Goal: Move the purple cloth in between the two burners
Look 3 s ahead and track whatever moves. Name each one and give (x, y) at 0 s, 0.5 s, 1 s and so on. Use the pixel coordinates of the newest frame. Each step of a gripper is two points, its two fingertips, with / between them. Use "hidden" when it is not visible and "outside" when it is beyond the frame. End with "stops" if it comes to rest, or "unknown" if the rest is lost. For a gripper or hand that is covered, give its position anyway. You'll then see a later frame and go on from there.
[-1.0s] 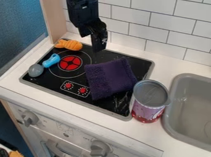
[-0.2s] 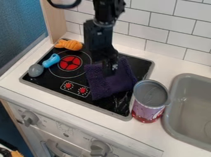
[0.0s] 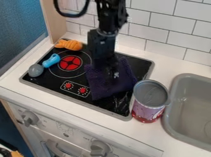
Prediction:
purple cloth: (110, 78) (110, 77) (108, 72) (97, 61) (90, 55) stops
orange toy fish: (69, 45) (69, 45) (69, 45) (69, 44) (66, 42) stops
black robot gripper: (99, 70)/(111, 85) (101, 72)/(112, 86) (98, 67)/(109, 79) (88, 55)/(99, 66) (79, 49)/(91, 59) (76, 46)/(89, 56) (71, 36)/(86, 46)

